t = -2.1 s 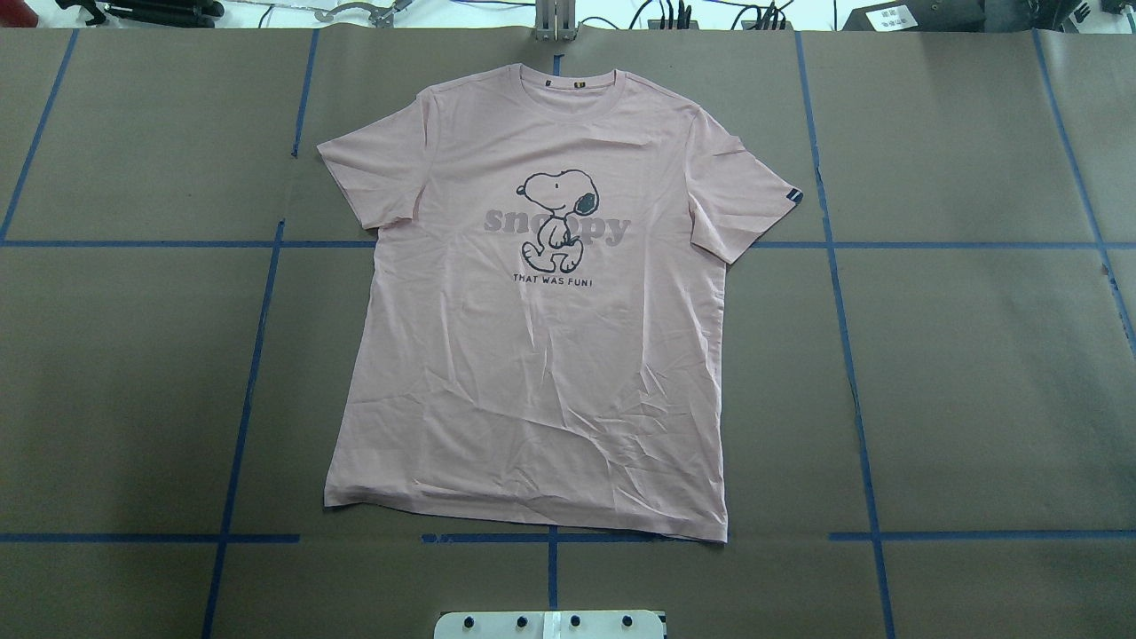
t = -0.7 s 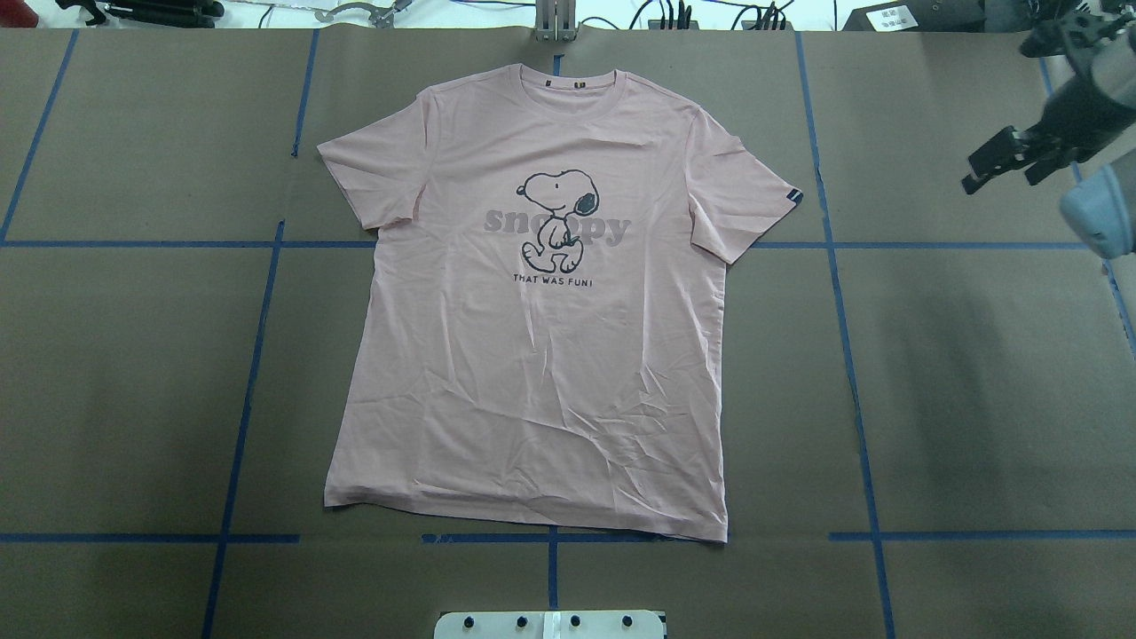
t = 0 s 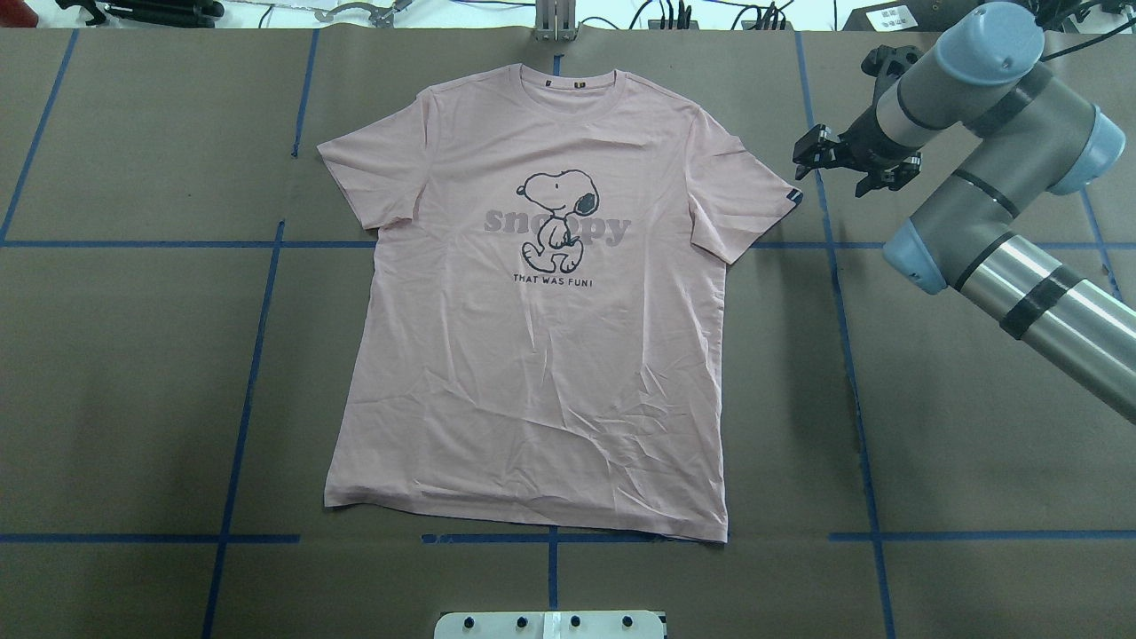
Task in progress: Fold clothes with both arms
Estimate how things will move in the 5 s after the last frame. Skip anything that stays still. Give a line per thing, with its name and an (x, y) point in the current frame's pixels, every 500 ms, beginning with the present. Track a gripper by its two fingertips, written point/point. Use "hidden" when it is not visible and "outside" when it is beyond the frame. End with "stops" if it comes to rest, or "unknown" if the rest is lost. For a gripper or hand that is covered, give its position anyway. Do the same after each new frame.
robot's left gripper: outside outside outside outside outside outside outside/(25, 163) (226, 167)/(285, 153) (316, 156)/(373, 145) (297, 131)/(347, 124) (298, 141)/(341, 137)
robot's right gripper: (797, 176)/(852, 192) (773, 185)/(817, 204) (777, 189)/(800, 199) (767, 183)/(768, 183) (685, 166)/(686, 167) (636, 158)/(656, 169) (616, 147)/(670, 177) (704, 162)/(761, 193) (766, 182)/(825, 208) (782, 189)/(842, 215) (785, 191)/(845, 218)

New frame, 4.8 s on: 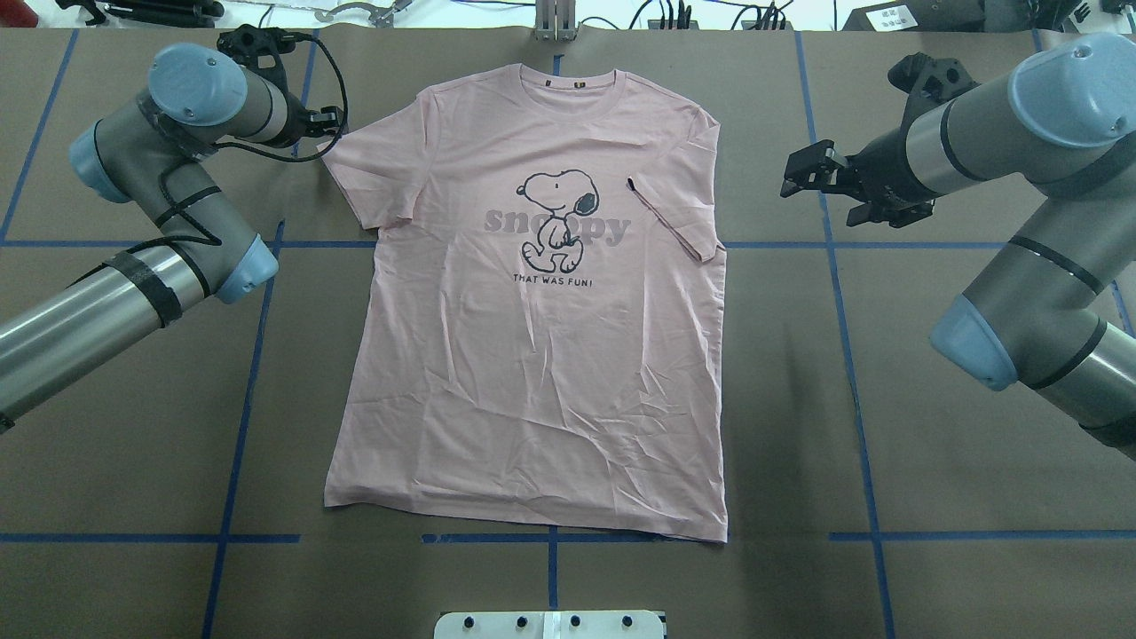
robot's left gripper: (294, 138)/(340, 134) (303, 146)/(344, 142) (313, 153)/(348, 151) (335, 148)/(336, 148) (358, 131)/(359, 131) (450, 136)/(451, 136) (461, 133)/(470, 130) (467, 175)/(503, 163) (453, 246)/(493, 235) (452, 260)/(491, 247) (435, 249)/(474, 234)
robot's right gripper: (785, 191)/(845, 217) (785, 192)/(845, 218) (785, 192)/(846, 218) (795, 199)/(855, 225) (799, 201)/(859, 227) (800, 202)/(860, 228) (799, 205)/(859, 230) (738, 218)/(797, 246) (631, 371)/(693, 405) (643, 473)/(702, 512) (689, 498)/(735, 532)

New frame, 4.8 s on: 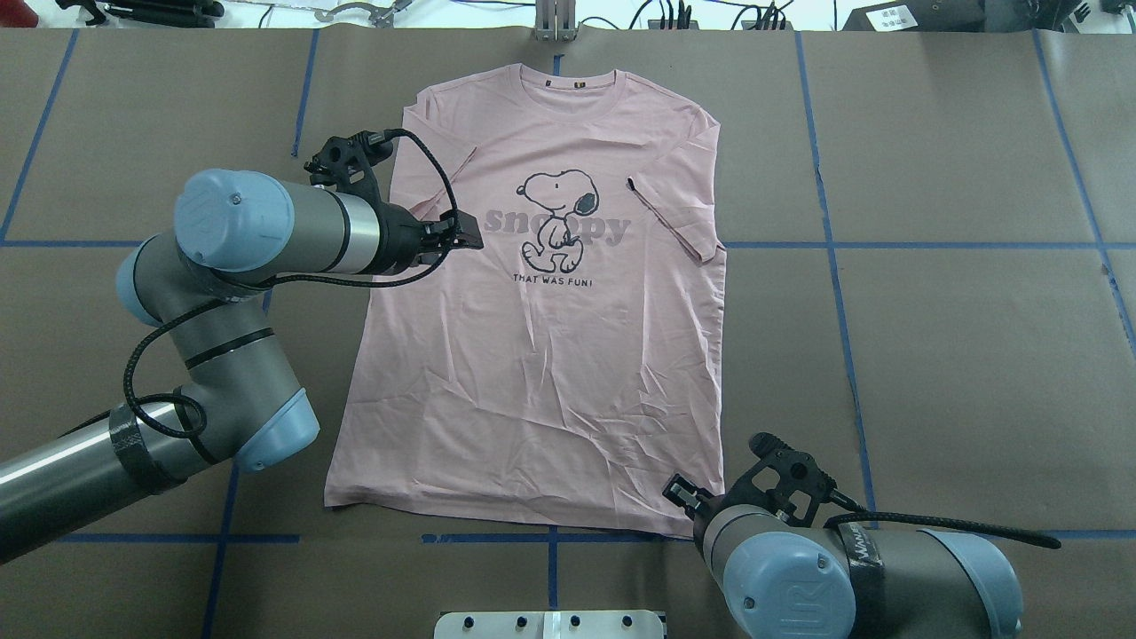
robot's left gripper: (441, 254)/(481, 239) (432, 248)/(471, 232) (431, 247)/(470, 232) (430, 245)/(469, 229) (429, 248)/(468, 230) (387, 373)/(427, 352) (341, 478)/(386, 457) (329, 501)/(369, 482) (324, 505)/(364, 486) (321, 505)/(360, 488) (332, 500)/(348, 493)
robot's right gripper: (684, 490)/(730, 525) (692, 515)/(738, 548) (693, 525)/(736, 555) (708, 533)/(721, 543) (715, 506)/(716, 507) stops

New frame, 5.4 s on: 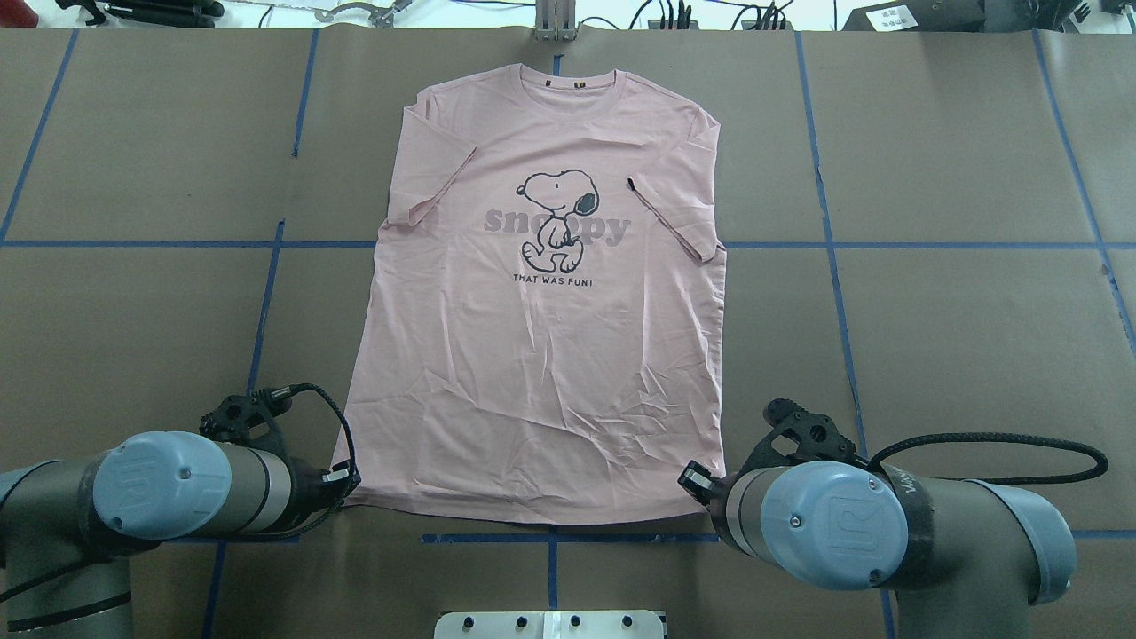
pink Snoopy T-shirt: (543, 305) (543, 305) (543, 305) (543, 306) (545, 310) (554, 380) (548, 337) (548, 290) (547, 264) (545, 254) (538, 244)
robot's left gripper: (341, 497)/(341, 496) (319, 505)/(346, 492) (319, 507)/(348, 494) (338, 500)/(339, 500) (344, 511)/(344, 511) (338, 610)/(339, 610) (363, 460)/(363, 459) (359, 275)/(360, 275) (349, 200)/(350, 200) (371, 170)/(371, 170) (354, 155)/(355, 155)
robot's right gripper: (715, 504)/(716, 504) (716, 504)/(716, 504) (717, 504)/(717, 504) (717, 504)/(718, 504) (719, 516)/(720, 517) (780, 587)/(780, 587) (771, 464)/(771, 464) (735, 275)/(736, 275) (732, 177)/(733, 177) (694, 149)/(694, 150) (690, 151)/(690, 151)

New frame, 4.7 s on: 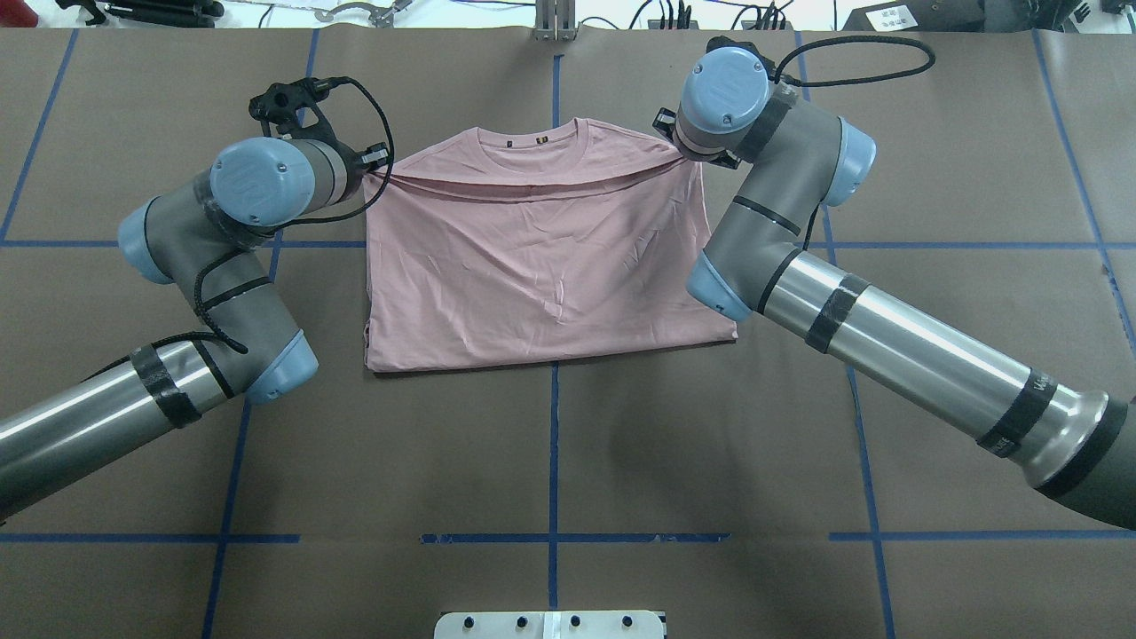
pink Snoopy T-shirt: (545, 250) (534, 239) (533, 238) (533, 238) (533, 238) (533, 238) (533, 238) (533, 239) (535, 248) (579, 303) (616, 363)
robot's left gripper: (365, 165)/(365, 165) (349, 153)/(350, 153) (347, 158)/(353, 156) (351, 159)/(369, 153) (356, 156)/(374, 149) (361, 152)/(381, 145) (363, 151)/(383, 143) (364, 150)/(383, 143) (365, 149)/(385, 141) (370, 146)/(390, 138) (405, 175)/(424, 166)
robot's right gripper: (692, 151)/(692, 151) (686, 153)/(687, 153) (671, 153)/(680, 157) (676, 138)/(702, 154) (679, 239)/(710, 261) (695, 296)/(724, 319) (696, 298)/(725, 321) (709, 310)/(709, 310) (718, 324)/(718, 324) (754, 428)/(755, 428) (757, 604)/(757, 604)

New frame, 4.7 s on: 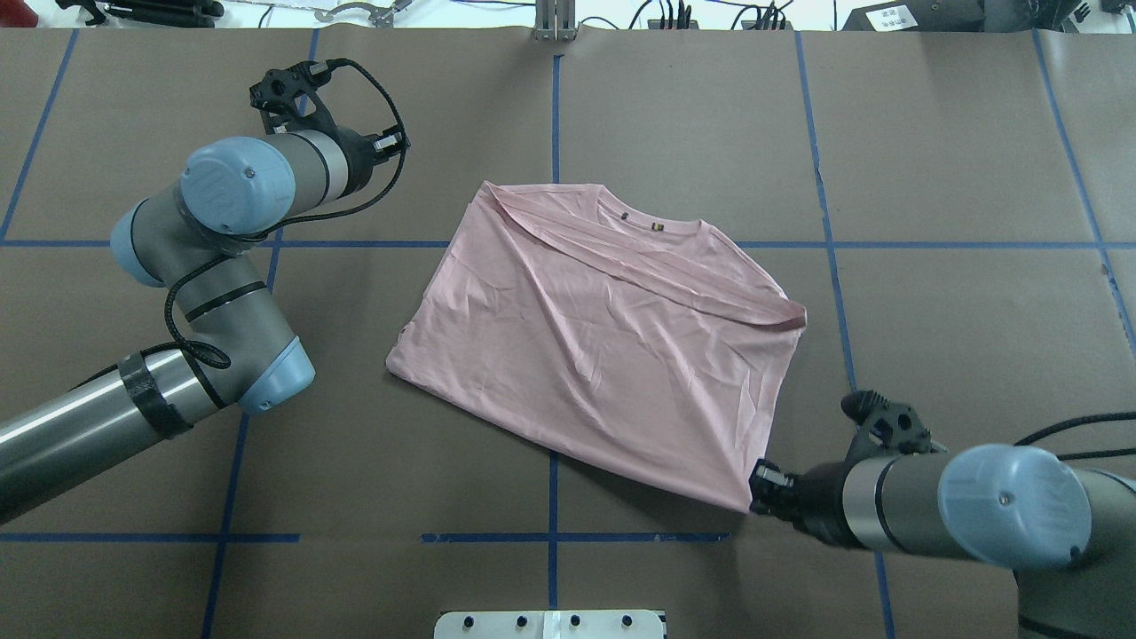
pink Snoopy T-shirt: (602, 332) (626, 384) (650, 437) (650, 437) (650, 437) (650, 437) (650, 437) (650, 437) (646, 434) (635, 427) (623, 420)
robot's left gripper: (382, 153)/(402, 144) (407, 186)/(427, 176) (417, 254)/(441, 239) (410, 367)/(448, 345) (400, 419)/(442, 398) (407, 430)/(445, 411) (409, 429)/(444, 413) (418, 424)/(433, 416) (419, 422)/(431, 416) (423, 416)/(423, 416) (418, 402)/(419, 401)
robot's right gripper: (755, 493)/(756, 494) outside (746, 542)/(798, 579) (749, 384)/(807, 423) (746, 355)/(804, 392) (740, 352)/(797, 388) stops

